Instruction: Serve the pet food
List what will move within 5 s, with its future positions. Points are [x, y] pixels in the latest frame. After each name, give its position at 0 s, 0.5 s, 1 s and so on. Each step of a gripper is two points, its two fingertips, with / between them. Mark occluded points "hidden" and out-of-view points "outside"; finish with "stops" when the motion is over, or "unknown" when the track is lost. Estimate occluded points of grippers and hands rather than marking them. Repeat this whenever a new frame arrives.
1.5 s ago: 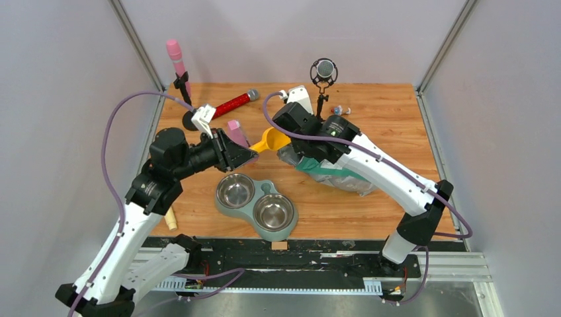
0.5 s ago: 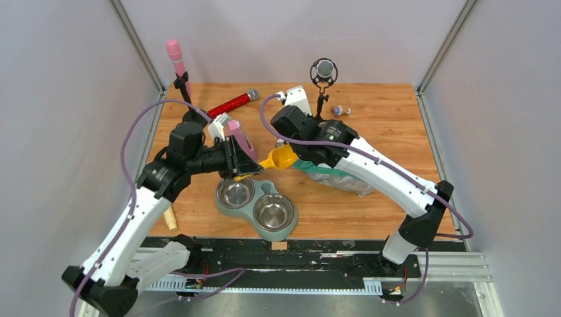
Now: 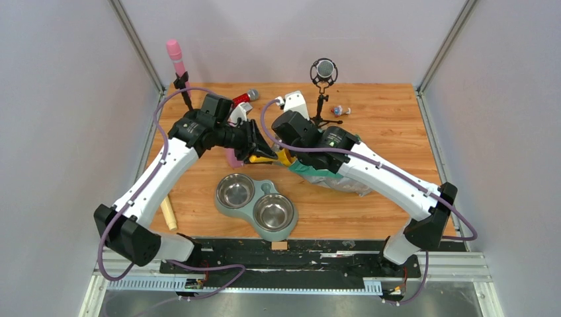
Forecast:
yellow scoop: [280, 158] [292, 159] [304, 160] [311, 161] [316, 162] [315, 163] [312, 163] [310, 163] [311, 161] stops
teal and silver pet food bag: [333, 167] [337, 165] [340, 162] [342, 161] stops
robot's left gripper: [273, 162]/[277, 158] [286, 162]/[290, 159] [299, 167]/[303, 164] [315, 160]/[317, 157] [311, 164]/[313, 162] [302, 167]/[304, 165] [291, 167]/[293, 165] [289, 168]/[290, 167] [288, 163]/[289, 161] [294, 158]/[293, 155] [295, 158]/[294, 155]
robot's right gripper: [298, 139]/[299, 139] [295, 141]/[296, 141] [300, 144]/[301, 144] [313, 142]/[313, 142] [323, 137]/[324, 138] [329, 139]/[330, 139] [328, 140]/[328, 140] [329, 141]/[330, 141] [331, 140]/[331, 140] stops

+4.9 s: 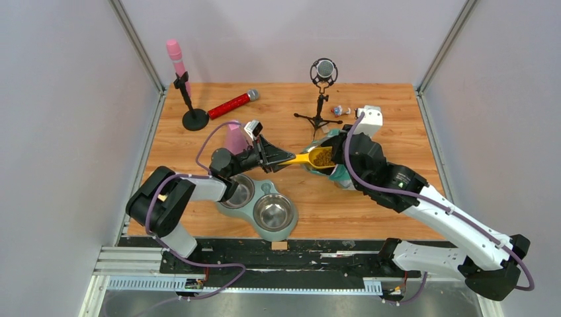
yellow scoop: [316, 158] [310, 160] [305, 162] [299, 162] [291, 164] [282, 165] [276, 171] [271, 186] [265, 197] [259, 207] [255, 210]
robot's left gripper: [296, 157]/[295, 155] [288, 160]/[287, 157] [281, 163]/[280, 160] [271, 166]/[270, 164] [263, 168]/[262, 165] [255, 172]/[254, 169] [249, 177]/[248, 174] [245, 192]/[245, 190] [239, 203]/[239, 200] [235, 212]/[236, 209] [230, 217]/[232, 214]
robot's right gripper: [333, 138]/[334, 138] [334, 138]/[335, 138] [336, 137]/[336, 137] [336, 137]/[337, 137] [337, 137]/[337, 137] [339, 137]/[339, 137] [340, 137]/[341, 137] [344, 135]/[345, 135] stops

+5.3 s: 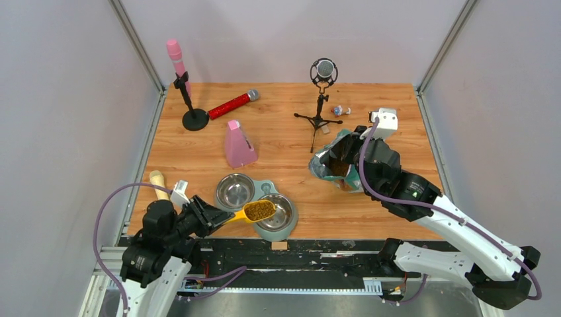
yellow scoop: [253, 212] [256, 213] [257, 207] [259, 203] [257, 202] [248, 204] [244, 201] [257, 175] [273, 147] [281, 144] [291, 146]
teal and silver pet food bag: [345, 162] [346, 162] [351, 163] [352, 163] [353, 163] [353, 163] [353, 163] [348, 163] [340, 165] [335, 166] [335, 166]
robot's left gripper: [231, 216]/[233, 213] [235, 214]/[237, 211] [237, 206]/[240, 203] [241, 200]/[244, 198] [239, 196]/[242, 193] [232, 201]/[236, 199] [225, 197]/[230, 195] [234, 164]/[237, 162] [249, 151]/[252, 150] [258, 145]/[261, 143] [285, 146]/[290, 143]
robot's right gripper: [345, 135]/[346, 135] [347, 135]/[348, 135] [353, 135]/[354, 135] [357, 134]/[358, 135] [358, 134]/[359, 134] [359, 134]/[359, 134] [359, 134]/[359, 134] [354, 132]/[354, 132] [331, 129]/[332, 129] [310, 125]/[310, 125] [310, 124]/[311, 124]

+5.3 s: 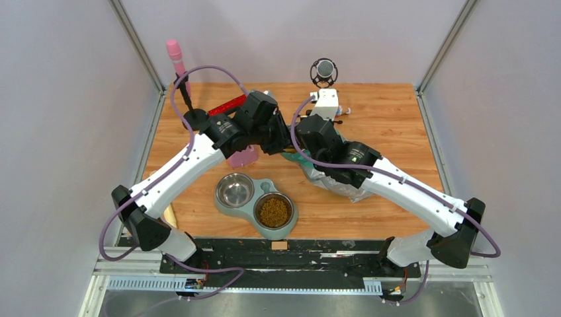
yellow scoop: [298, 146] hidden hidden [304, 157] [297, 160] [297, 161] [303, 156] [307, 154] stops
robot's left gripper: [291, 148]/[296, 146] [302, 156]/[307, 154] [302, 158]/[305, 155] [283, 163]/[286, 161] [276, 167]/[278, 165] [274, 173]/[274, 170] [284, 163]/[284, 161] [294, 158]/[293, 156] [294, 159]/[293, 156] [283, 162]/[282, 160] [280, 163]/[280, 161]
robot's right gripper: [310, 125]/[310, 125] [315, 128]/[315, 128] [323, 128]/[324, 128] [328, 128]/[328, 128] [325, 130]/[325, 130] [321, 134]/[321, 134] [328, 128]/[328, 128] [334, 125]/[334, 125] [335, 125]/[335, 125] [332, 127]/[333, 127] [329, 128]/[329, 128]

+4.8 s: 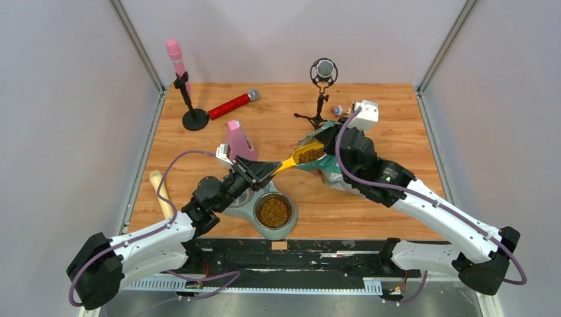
yellow scoop: [304, 155] [309, 149] [313, 148] [313, 147] [313, 146] [309, 145] [304, 145] [298, 149] [293, 151] [276, 153] [249, 158]
robot's left gripper: [280, 164]/[279, 161] [288, 155]/[288, 153] [295, 151]/[296, 149] [295, 151]/[296, 148] [296, 146]/[297, 143] [288, 142]/[289, 139] [277, 147]/[278, 144] [265, 154]/[265, 151] [264, 160]/[262, 157] [256, 159]/[253, 156] [217, 166]/[215, 164]
robot's right gripper: [329, 128]/[330, 128] [331, 125]/[332, 125] [332, 125]/[332, 125] [332, 125]/[332, 125] [333, 125]/[333, 125] [322, 135]/[323, 135] [323, 133]/[324, 133] [326, 132]/[326, 132] [331, 131]/[331, 131] [337, 130]/[338, 130] [342, 127]/[342, 127]

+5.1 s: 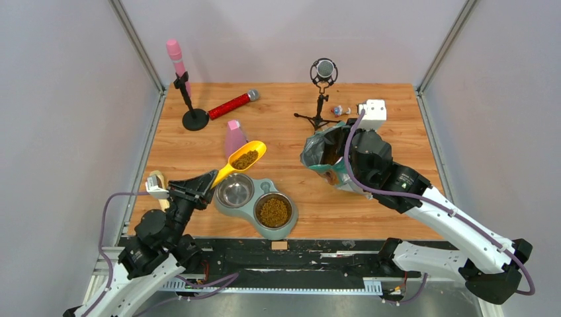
yellow scoop: [242, 159] [229, 176] [222, 190] [221, 196] [219, 194] [245, 176] [276, 156] [301, 147] [310, 143] [310, 142] hidden
robot's left gripper: [218, 172]/[216, 169] [205, 185]/[205, 181] [199, 197]/[200, 193] [204, 199]/[206, 194] [205, 193]/[208, 189] [207, 181]/[212, 177] [246, 155]/[249, 153] [281, 137]/[284, 136] [294, 124]/[299, 122] [302, 138]/[308, 136] [310, 143]/[315, 140]
robot's right gripper: [342, 127]/[343, 127] [343, 127]/[343, 127] [342, 126]/[343, 126] [343, 126]/[343, 126] [343, 126]/[344, 126] [344, 126]/[344, 126] [341, 125]/[341, 125] [338, 125]/[339, 124] [338, 120]/[339, 120] stops

